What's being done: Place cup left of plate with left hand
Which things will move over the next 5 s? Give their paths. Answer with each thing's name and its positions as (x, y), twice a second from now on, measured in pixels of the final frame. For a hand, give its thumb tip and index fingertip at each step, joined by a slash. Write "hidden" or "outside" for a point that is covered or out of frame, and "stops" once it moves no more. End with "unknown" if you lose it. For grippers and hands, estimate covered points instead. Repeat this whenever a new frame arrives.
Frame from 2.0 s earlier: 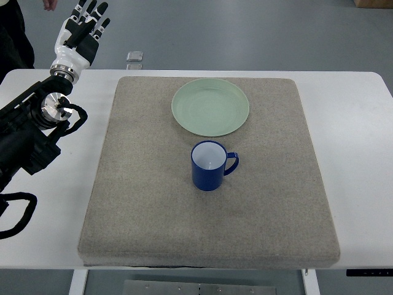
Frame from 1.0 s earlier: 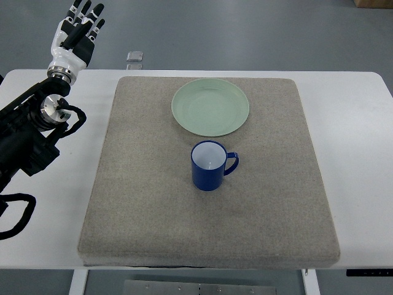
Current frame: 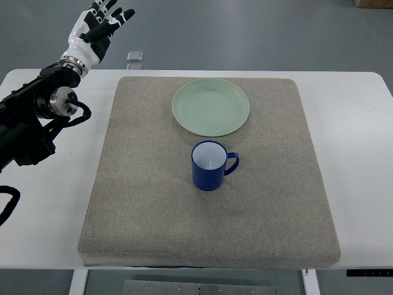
black and white robot hand: (133, 11)/(106, 0) (159, 68)/(155, 30) (148, 139)/(169, 94) (157, 152)/(178, 107) (166, 166)/(188, 121) (180, 170)/(200, 125) (192, 184)/(214, 138) (197, 178)/(216, 132) (207, 181)/(228, 140) (208, 176)/(226, 144) (209, 171)/(223, 148)

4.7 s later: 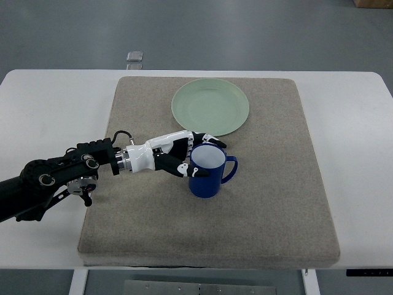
blue mug: (209, 170) (209, 168) (209, 166) (209, 159) (200, 125) (168, 101) (134, 86) (132, 90) (133, 93) (134, 95) (131, 93)
black and white robot hand: (209, 174)/(226, 146) (209, 169)/(220, 149) (210, 166)/(216, 150) (211, 159)/(216, 142) (205, 127)/(207, 109) (175, 103)/(174, 85) (144, 86)/(139, 70) (142, 89)/(136, 74) (144, 92)/(137, 77) (146, 94)/(139, 78) (146, 96)/(128, 54)

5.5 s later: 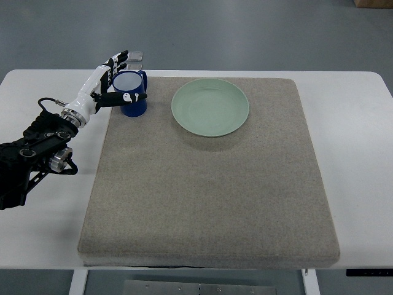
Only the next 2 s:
black and white robot hand: (147, 95)/(128, 52) (119, 52)/(90, 18) (81, 8)/(54, 0) (67, 0)/(51, 0) (74, 0)/(59, 0)

